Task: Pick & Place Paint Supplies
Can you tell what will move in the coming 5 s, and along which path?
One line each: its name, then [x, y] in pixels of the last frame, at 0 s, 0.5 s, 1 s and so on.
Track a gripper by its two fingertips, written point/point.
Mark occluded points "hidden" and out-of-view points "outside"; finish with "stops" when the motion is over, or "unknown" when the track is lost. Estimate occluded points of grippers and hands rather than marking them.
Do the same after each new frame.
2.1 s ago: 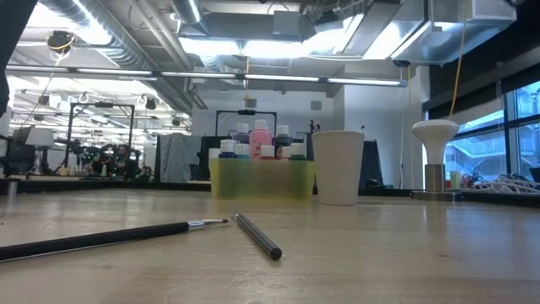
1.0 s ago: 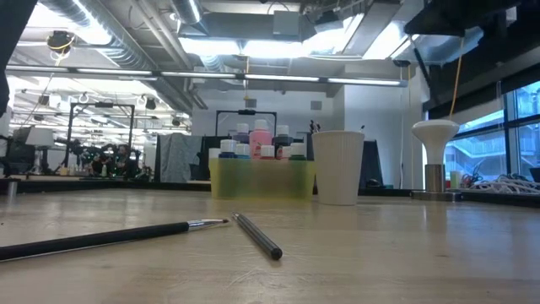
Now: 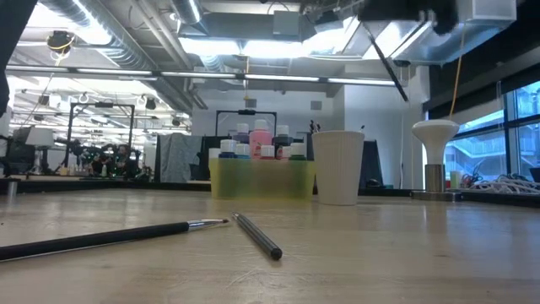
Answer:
thin black paintbrush: [380, 55] [342, 59] [346, 69] [349, 85] [347, 100] [345, 106] [340, 124] [335, 143] [332, 158] stops
robot's right gripper: [360, 20]/[360, 20] outside [350, 33]/[350, 33] [342, 49]/[342, 49] [339, 61]/[339, 61] [340, 59]/[339, 61] [341, 55]/[339, 62] [335, 39]/[333, 51] [339, 32]/[334, 45] [343, 35]/[335, 46] [372, 10]/[354, 19]

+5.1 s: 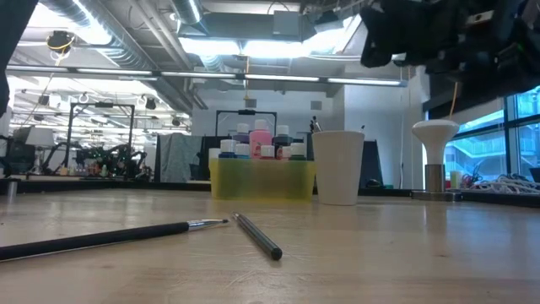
robot's right gripper: [378, 2]/[359, 11] outside outside outside outside outside outside outside outside outside outside

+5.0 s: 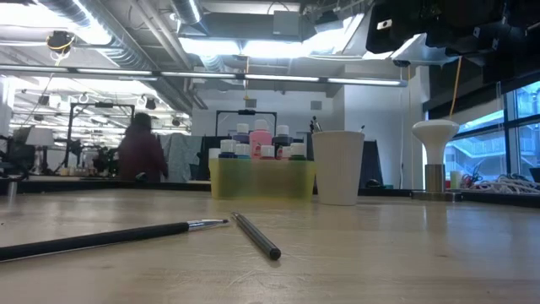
robot's left gripper: outside outside outside outside outside outside outside outside outside outside [141, 24]/[142, 13]

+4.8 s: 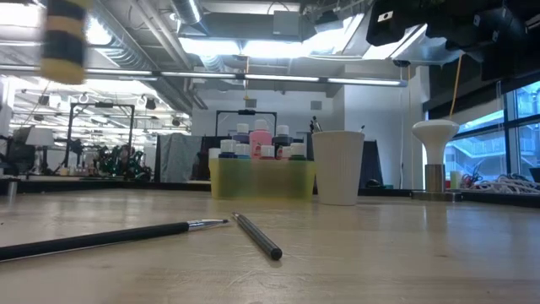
yellow paint bottle: [65, 32] [148, 54] [231, 76] [262, 101] [259, 127] [260, 150] [263, 161] [266, 171] stops
robot's left gripper: [84, 6]/outside [194, 53]/[196, 45] [240, 70]/[241, 64] [263, 91]/[265, 87] [261, 111]/[263, 107] [263, 135]/[265, 132] [271, 148]/[273, 146] [271, 155]/[274, 152] [271, 156]/[276, 152] [270, 144]/[275, 139] [272, 97]/[280, 82]

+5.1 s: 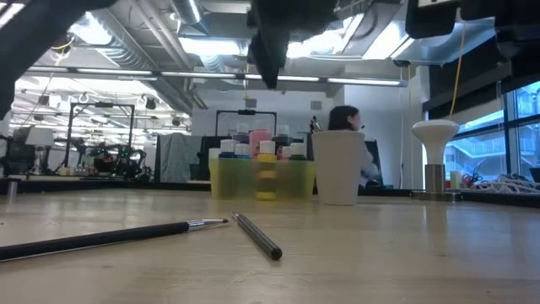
long black paintbrush: [106, 238] [106, 238] [106, 238] [106, 238] [106, 238] [106, 238] [106, 238] [105, 238] [103, 235] [109, 209] [153, 136]
robot's left gripper: [272, 84]/[279, 65] [268, 54]/[287, 36] [227, 127]/[259, 117] [205, 180]/[233, 178] [208, 220]/[239, 220] [212, 225]/[244, 229] [223, 220]/[255, 224] [208, 223]/[232, 229] [204, 238]/[211, 242] [206, 240]/[206, 240] [227, 150]/[227, 150]

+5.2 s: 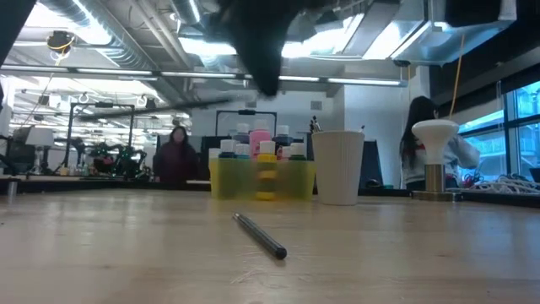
long black paintbrush: [171, 107] [257, 26] hidden hidden hidden hidden hidden hidden hidden hidden [475, 10]
robot's left gripper: [270, 95]/[270, 95] outside outside outside outside outside outside outside outside outside outside

